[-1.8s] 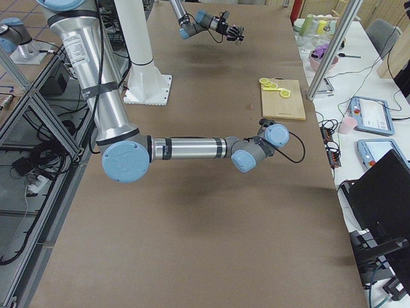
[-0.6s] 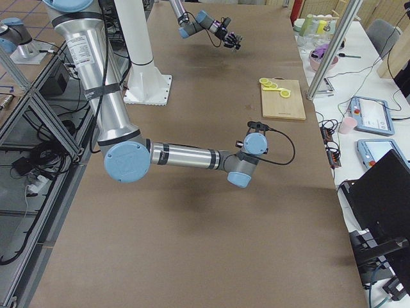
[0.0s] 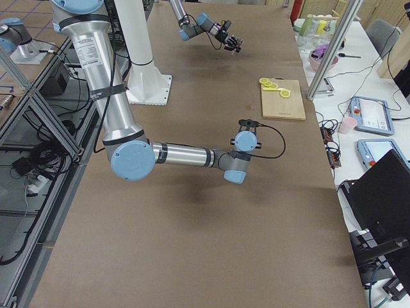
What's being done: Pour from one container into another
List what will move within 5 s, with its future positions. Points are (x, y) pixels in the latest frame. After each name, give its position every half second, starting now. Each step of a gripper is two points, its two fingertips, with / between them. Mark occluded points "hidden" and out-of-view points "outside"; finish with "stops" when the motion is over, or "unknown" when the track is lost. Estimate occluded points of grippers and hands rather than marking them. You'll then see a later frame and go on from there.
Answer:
robot's right gripper: (241, 144)/(251, 145) (237, 145)/(246, 146) (236, 147)/(245, 148) (235, 147)/(245, 149) (228, 148)/(245, 152) (222, 165)/(239, 173) (221, 192)/(236, 207) (224, 209)/(232, 230) (223, 221)/(226, 243) (231, 223)/(232, 246) (236, 228)/(234, 251)

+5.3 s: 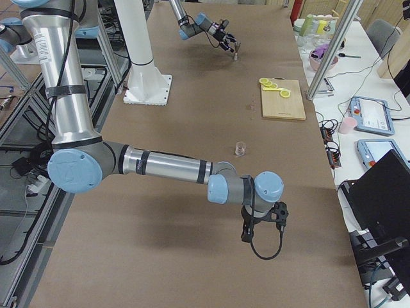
robot's left gripper: (238, 45)/(234, 52) (230, 41)/(226, 47) (222, 38)/(217, 44) (224, 28)/(217, 34) (237, 24)/(231, 31) (251, 18)/(246, 26) (254, 6)/(250, 14) outside/(242, 3) outside outside outside
robot's right gripper: (246, 214)/(244, 236) (250, 188)/(246, 207) (248, 182)/(244, 201) (244, 181)/(242, 200) (244, 179)/(242, 197) (243, 178)/(241, 196) (243, 177)/(242, 195) (243, 178)/(242, 196) (244, 184)/(245, 203) (246, 187)/(249, 207) (246, 184)/(250, 204)

